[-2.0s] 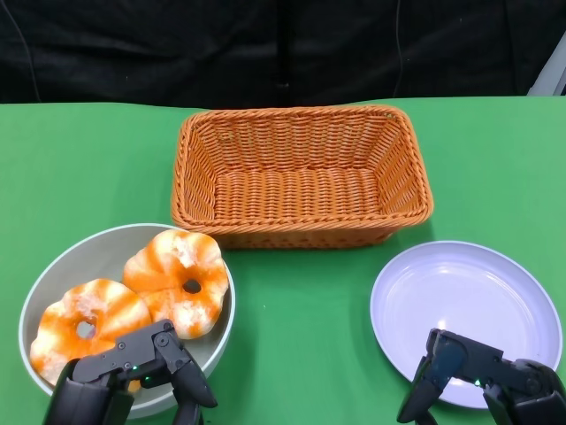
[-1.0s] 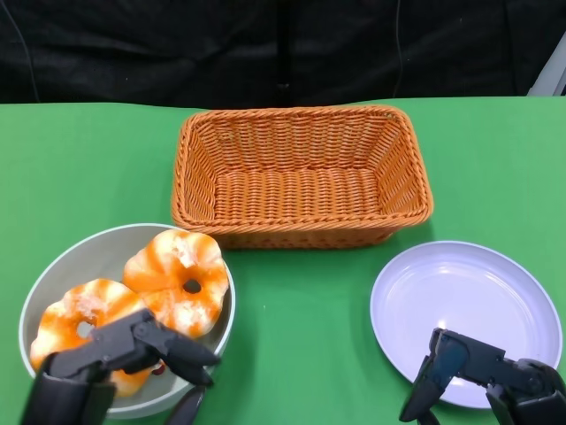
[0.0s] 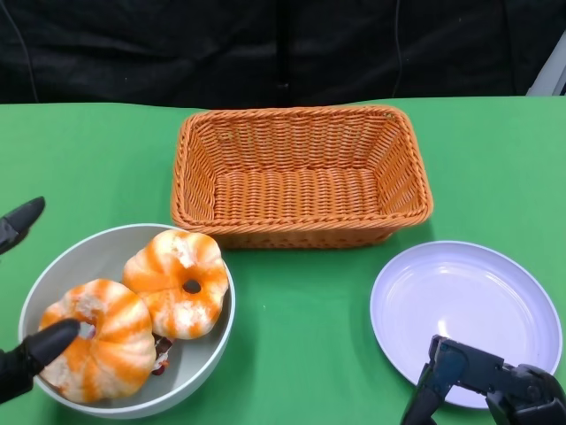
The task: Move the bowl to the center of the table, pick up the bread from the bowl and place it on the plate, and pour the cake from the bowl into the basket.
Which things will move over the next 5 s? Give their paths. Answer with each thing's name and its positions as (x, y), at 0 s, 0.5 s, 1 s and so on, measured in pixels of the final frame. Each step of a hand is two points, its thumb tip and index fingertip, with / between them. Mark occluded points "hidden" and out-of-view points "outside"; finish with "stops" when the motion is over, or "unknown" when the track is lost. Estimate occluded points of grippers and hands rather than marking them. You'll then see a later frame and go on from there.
pale gray-green bowl: (126, 321) (126, 321) (130, 321) (155, 324) (206, 330) (243, 332) (272, 331) (291, 330) (307, 330) (316, 329) (315, 329)
ring-shaped bread: (94, 340) (94, 340) (98, 340) (123, 342) (170, 349) (204, 350) (231, 347) (250, 345) (267, 346) (277, 345) (273, 342)
ring-shaped bread: (176, 283) (175, 283) (177, 284) (203, 287) (254, 300) (288, 302) (317, 303) (336, 302) (350, 300) (357, 298) (354, 297)
chocolate cake slice: (141, 356) (141, 356) (145, 356) (165, 359) (207, 369) (242, 371) (270, 370) hidden hidden hidden (292, 367)
bright pink cake slice: hidden hidden hidden hidden (181, 340) (217, 340) (246, 338) (264, 336) (278, 335) (286, 335) (285, 335)
left robot hand: (78, 326)/(42, 200) (73, 319)/(38, 231) (74, 313)/(41, 256) (99, 306)/(76, 259) (142, 297)/(122, 257) (173, 287)/(155, 264) (195, 272)/(180, 263) (210, 267)/(195, 261) (225, 272)/(208, 262) (228, 282)/(204, 254) (221, 294)/(188, 241)
right robot hand: (426, 421)/(403, 423) (427, 423)/(404, 423) (428, 423)/(405, 423) (427, 423)/(404, 423) (423, 417)/(400, 411) (408, 392)/(381, 341) (360, 379)/(333, 296) (327, 381)/(296, 285) (318, 387)/(279, 285) (311, 398)/(265, 293) (305, 401)/(259, 316)

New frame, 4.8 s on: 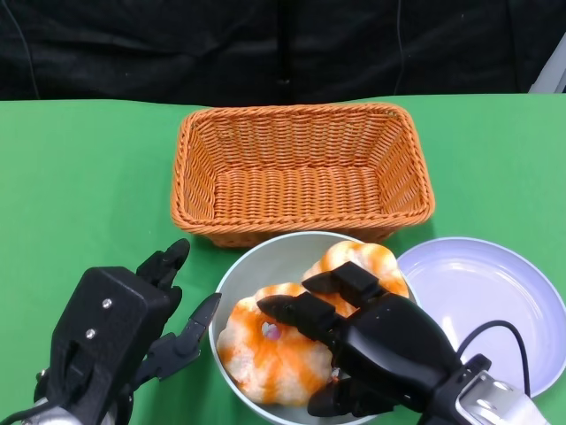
ring-shaped bread: (275, 344) (271, 339) (296, 326) (322, 289) (379, 251) (453, 240) (478, 278) (496, 310) (507, 316) (508, 312) (507, 311)
bright pink cake slice: (285, 335) hidden hidden (269, 336) stops
left robot hand: (219, 294)/(187, 241) (224, 294)/(191, 241) (221, 290)/(187, 238) (216, 290)/(182, 237) (214, 297)/(182, 243) (212, 302)/(182, 247) (209, 308)/(181, 253) (207, 313)/(182, 257) stops
right robot hand: (309, 407)/(258, 304) (298, 391)/(259, 333) (313, 373)/(284, 331) (331, 339)/(313, 295) (384, 305)/(374, 255) (453, 291)/(444, 243) (481, 327)/(462, 271) (495, 354)/(475, 272) (498, 344)/(494, 233) (484, 323)/(490, 209) (426, 325)/(429, 190)

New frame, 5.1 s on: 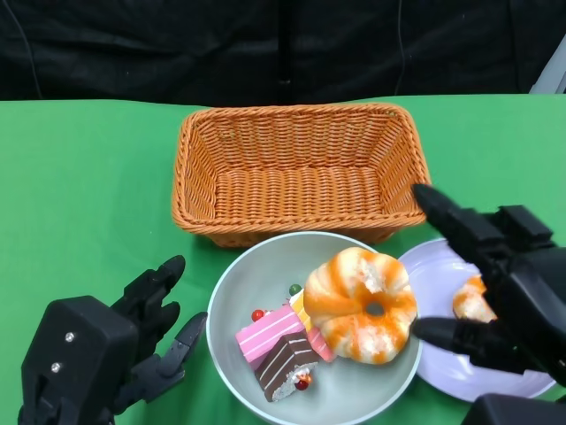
pale gray-green bowl: (313, 329) (313, 329) (313, 329) (314, 339) (315, 351) stops
ring-shaped bread: (360, 305) (360, 305) (360, 307) (356, 316) (354, 314) (365, 285) (376, 257) (399, 251) (442, 279) (485, 306) (479, 320)
chocolate cake slice: (288, 367) (288, 367) (288, 367) (284, 382) (279, 399) (284, 396) (288, 394) stops
bright pink cake slice: (269, 336) (269, 336) (269, 336) (264, 350) (259, 367) (262, 366) (265, 365) stops
yellow cake slice: (311, 305) (311, 305) (311, 305) (304, 312) (296, 320) (298, 320) stops
salmon pink cake slice: (334, 333) (334, 333) (334, 333) (330, 340) (325, 348) (328, 346) (331, 343) stops
left robot hand: (206, 313)/(182, 257) (213, 316)/(189, 260) (220, 318)/(196, 262) (226, 318)/(201, 261) (227, 317)/(202, 261) (226, 318)/(202, 261) (225, 318)/(201, 262) (222, 315)/(197, 254) (215, 304)/(187, 233) (208, 293)/(178, 212) (204, 302)/(175, 212)
right robot hand: (412, 327)/(414, 187) (377, 341)/(361, 208) (360, 342)/(333, 231) (361, 336)/(332, 269) (368, 322)/(342, 290) (378, 299)/(354, 265) (388, 275)/(365, 240) (411, 269)/(388, 232) (451, 291)/(427, 249) (492, 313)/(466, 266) (491, 322)/(472, 248)

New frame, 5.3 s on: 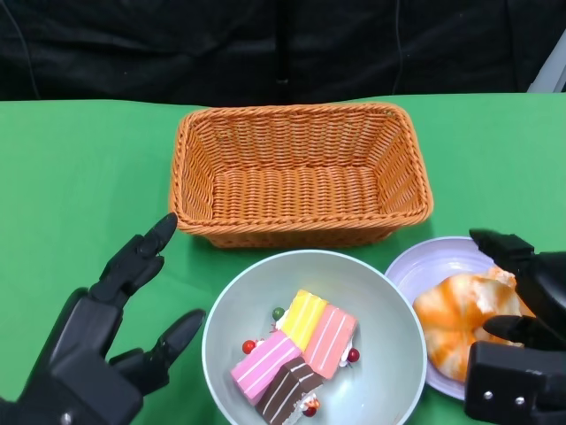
pale gray-green bowl: (316, 348) (316, 348) (316, 348) (316, 348) (315, 341) (314, 329) (299, 307) (279, 266) (289, 207) (320, 161) (317, 128)
chocolate cake slice: (291, 392) (291, 392) (291, 392) (291, 392) (292, 386) (293, 376) (285, 357) (272, 313) (278, 267) hidden hidden
bright pink cake slice: (267, 364) (267, 364) (267, 364) (267, 364) (266, 357) (264, 346) (255, 325) (243, 290) (249, 259) hidden hidden
yellow cake slice: (302, 320) (302, 320) (302, 320) (302, 320) (298, 312) (291, 299) (278, 277) (257, 243) (255, 211) hidden hidden
salmon pink cake slice: (333, 342) (333, 342) (333, 342) (333, 342) (330, 332) (325, 315) (317, 293) (298, 254) (299, 216) hidden hidden
left robot hand: (203, 311)/(174, 214) (200, 382)/(203, 249) (233, 383)/(219, 294) (265, 384)/(235, 339) (259, 392)/(241, 340) (252, 396)/(248, 336) (218, 390)/(202, 331) (208, 365)/(180, 299) (244, 313)/(205, 245) (297, 255)/(265, 182) (304, 187)/(261, 137)
right robot hand: (484, 326)/(471, 232) (475, 322)/(475, 212) (463, 325)/(470, 201) (452, 328)/(465, 190) (451, 323)/(467, 184) (450, 313)/(469, 175) (454, 312)/(472, 184) (462, 321)/(454, 243) (474, 347)/(435, 342) (476, 376)/(441, 403) (471, 387)/(436, 413)

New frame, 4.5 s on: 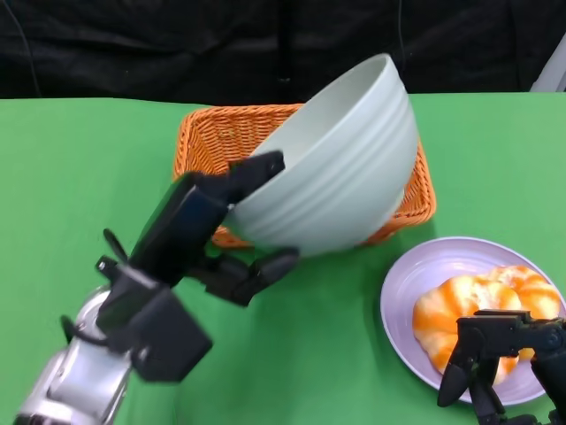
pale gray-green bowl: (320, 161) (317, 128) (306, 120) (287, 131) (279, 129) (277, 146) (281, 182) (267, 265) (251, 304) (247, 309) (249, 310)
chocolate cake slice: hidden hidden hidden hidden hidden hidden hidden (227, 206) (225, 198) (224, 192) (224, 192)
bright pink cake slice: hidden hidden hidden (228, 170) hidden hidden (207, 182) (207, 182) (207, 173) (207, 166) (207, 166)
yellow cake slice: hidden hidden hidden (279, 220) (287, 219) hidden hidden hidden (280, 205) stops
left robot hand: (297, 255)/(265, 182) (304, 187)/(261, 137) (293, 138)/(252, 120) (255, 122)/(241, 133) (244, 136)/(237, 140) (273, 181)/(232, 158) (271, 269)/(237, 199) (233, 362)/(229, 300) (201, 393)/(208, 336) (191, 398)/(201, 334) (184, 413)/(220, 332)
right robot hand: (476, 376)/(441, 403) (471, 387)/(436, 413) (468, 395)/(432, 421) (465, 397)/(429, 423) (463, 396)/(428, 423) (464, 396)/(429, 423) (466, 390)/(431, 417) (467, 388)/(432, 414) stops

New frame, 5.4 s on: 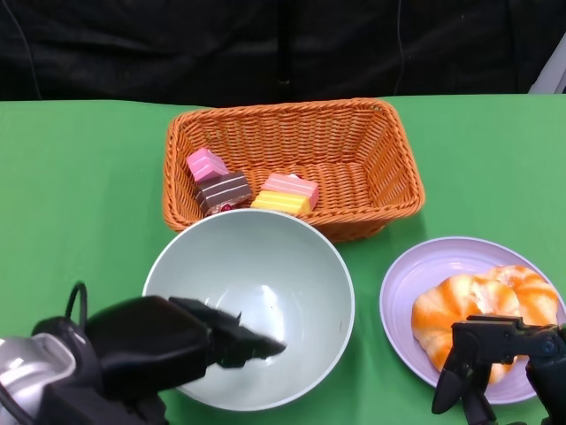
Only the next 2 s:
left robot hand: (175, 423)/(243, 328) (195, 391)/(251, 332) (214, 357)/(258, 336) (198, 359)/(235, 363) (200, 362)/(232, 370)
right robot hand: (471, 386)/(435, 412) (456, 382)/(419, 405) (441, 377)/(404, 398) (416, 364)/(378, 377) (407, 371)/(378, 380)

